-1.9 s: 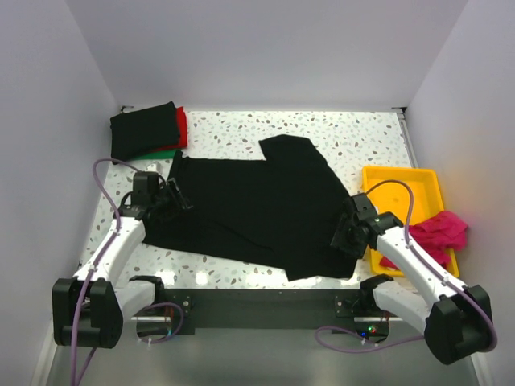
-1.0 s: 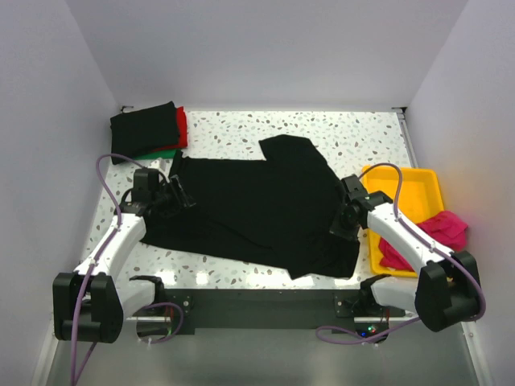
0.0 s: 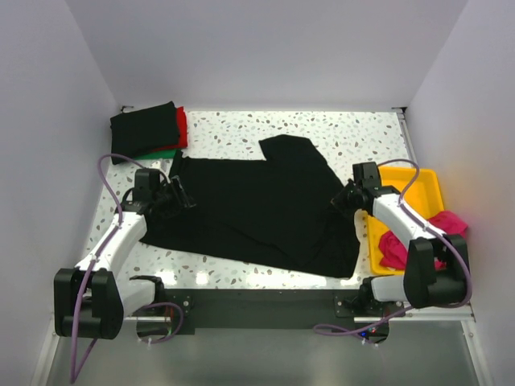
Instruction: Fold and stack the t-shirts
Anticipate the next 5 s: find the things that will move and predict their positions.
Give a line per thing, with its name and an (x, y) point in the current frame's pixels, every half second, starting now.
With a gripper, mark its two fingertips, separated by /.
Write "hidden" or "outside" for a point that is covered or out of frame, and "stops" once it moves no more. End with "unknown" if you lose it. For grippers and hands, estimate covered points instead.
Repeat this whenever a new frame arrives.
robot's left gripper: (182, 208)/(195, 202) (182, 208)/(194, 202) (182, 208)/(195, 202) (182, 209)/(195, 203) (182, 209)/(194, 203) (181, 208)/(193, 203) (171, 209)/(181, 202) (172, 191)/(179, 185) (166, 187)/(171, 182) (149, 192)/(154, 187) (147, 192)/(158, 182)
robot's right gripper: (327, 208)/(327, 208) (308, 236)/(325, 246) (302, 236)/(321, 250) (296, 232)/(314, 245) (285, 199)/(303, 213) (292, 181)/(310, 193) (303, 200)/(319, 206) (289, 212)/(305, 215) (292, 224)/(308, 226) stops

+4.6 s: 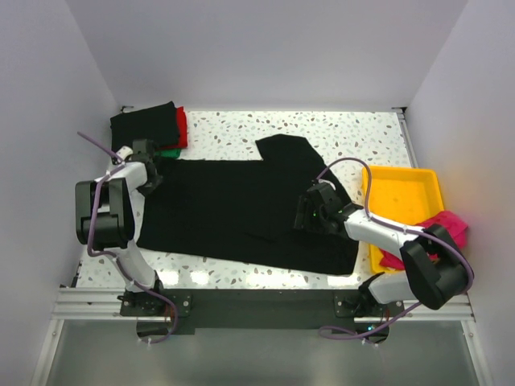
robot's left gripper: (148, 193)/(154, 187) (147, 190)/(159, 179) (169, 224)/(180, 213) (164, 235)/(174, 220) (168, 210)/(183, 198) (171, 185)/(189, 177) (172, 186)/(190, 178) (173, 190)/(192, 183) (174, 196)/(192, 189) (154, 222)/(165, 214) (143, 216)/(150, 209)
robot's right gripper: (293, 225)/(310, 228) (296, 227)/(313, 230) (289, 235)/(307, 235) (291, 237)/(309, 237) (305, 200)/(323, 203) (308, 206)/(321, 208) (314, 206)/(316, 206) (317, 200)/(317, 200) (319, 198)/(319, 198) (319, 198)/(319, 198) (313, 200)/(313, 200)

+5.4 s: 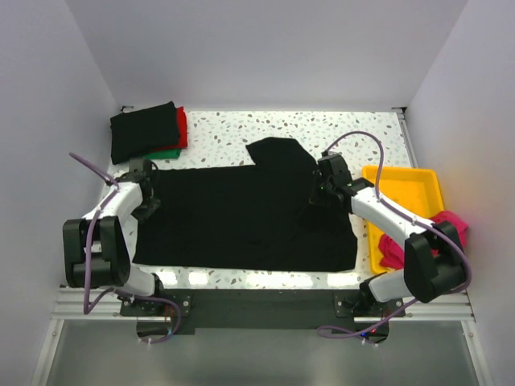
robot's left gripper: (144, 220)/(150, 214) (146, 222)/(150, 218) (147, 219)/(147, 219) (142, 221)/(150, 214) (146, 223)/(149, 220) (147, 220)/(147, 220) (147, 221)/(147, 221) (145, 218)/(145, 218) (144, 217)/(144, 217) (142, 217)/(142, 217) (139, 214)/(139, 214)
robot's right gripper: (311, 199)/(311, 199) (311, 200)/(311, 200) (311, 201)/(311, 201) (312, 200)/(312, 200) (312, 201)/(312, 201) (312, 201)/(312, 201) (317, 198)/(317, 198) (326, 195)/(326, 195) (330, 190)/(330, 190) stops

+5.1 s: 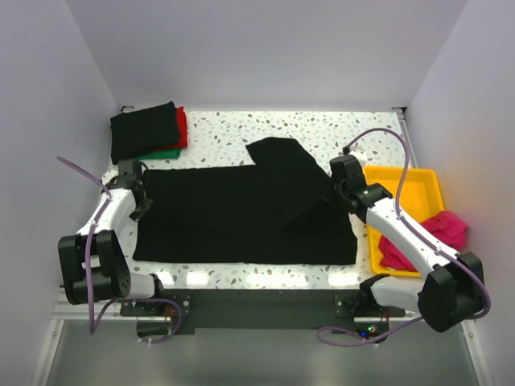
robot's left gripper: (140, 215)/(140, 215) (137, 218)/(143, 213) (149, 208)/(164, 196) (176, 204)/(192, 196) (183, 212)/(199, 205) stops
robot's right gripper: (331, 192)/(331, 192) (326, 190)/(327, 190) (314, 187)/(325, 189) (289, 197)/(299, 197) (302, 219)/(311, 219) (291, 204)/(300, 205) (291, 207)/(299, 208) (289, 206)/(296, 207) (293, 206)/(293, 206) (289, 204)/(295, 204) (289, 205)/(295, 205)

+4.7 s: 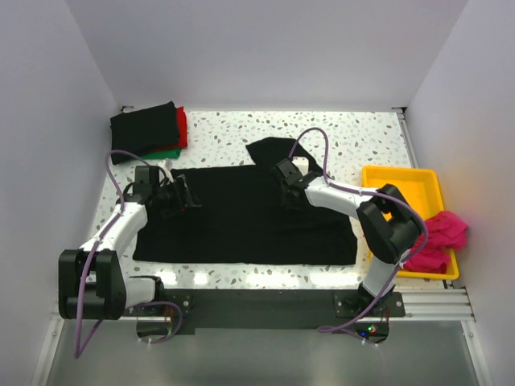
robot's right gripper: (289, 204)/(295, 204) (290, 205)/(294, 205) (289, 205)/(294, 206) (292, 207)/(292, 207) (290, 203)/(290, 203) (282, 197)/(282, 197) (278, 196)/(278, 196) (274, 196)/(274, 196) (268, 200)/(268, 200) stops

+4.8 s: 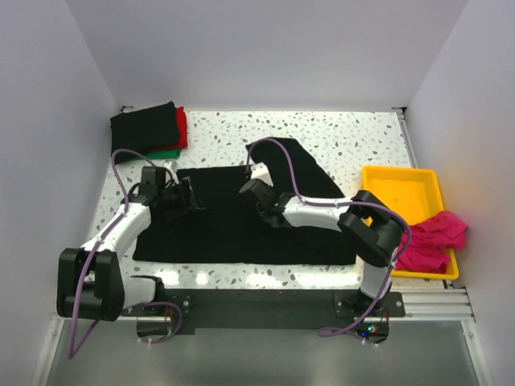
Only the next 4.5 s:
robot's left gripper: (187, 212)/(204, 206) (184, 198)/(202, 190) (155, 174)/(166, 162) (141, 179)/(149, 167) (140, 169)/(146, 160) (146, 172)/(151, 166) (147, 171)/(148, 169) stops
robot's right gripper: (267, 202)/(267, 202) (255, 196)/(272, 190) (271, 136)/(287, 137) (277, 143)/(292, 145) (278, 146)/(292, 148) (279, 146)/(292, 149) (282, 140)/(296, 143) (286, 135)/(300, 140) (287, 134)/(299, 138) (287, 139)/(296, 141)

